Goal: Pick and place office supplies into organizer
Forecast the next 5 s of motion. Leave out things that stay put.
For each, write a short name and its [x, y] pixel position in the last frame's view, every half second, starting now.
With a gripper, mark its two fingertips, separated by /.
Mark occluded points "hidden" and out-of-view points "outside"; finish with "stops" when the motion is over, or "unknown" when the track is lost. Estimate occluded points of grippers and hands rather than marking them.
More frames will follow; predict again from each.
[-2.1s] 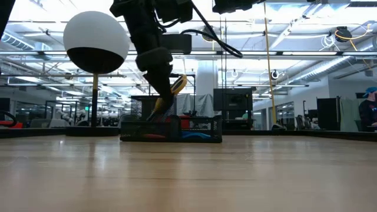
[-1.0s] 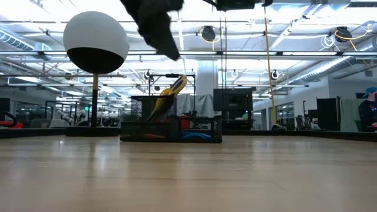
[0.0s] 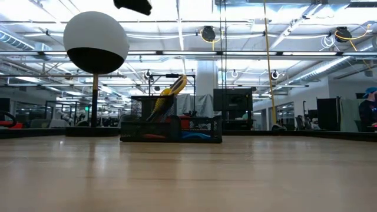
robot's left gripper: [152, 13]/[153, 9] [135, 8]/[136, 2] outside outside outside outside outside outside outside outside outside

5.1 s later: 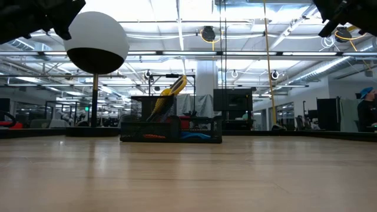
robot's left gripper: outside [86, 6]/outside [88, 10]/[81, 1] [91, 18]/[85, 11] [93, 29]/[88, 23] [96, 44]/[91, 40] [93, 51]/[87, 48] stops
robot's right gripper: outside outside [295, 13]/[293, 18] [290, 40]/[287, 42] [292, 53]/[288, 54] [292, 58]/[289, 59] [293, 63]/[289, 63] [292, 70]/[288, 70] [292, 68]/[288, 68] [294, 67]/[289, 69] [297, 64]/[292, 67]

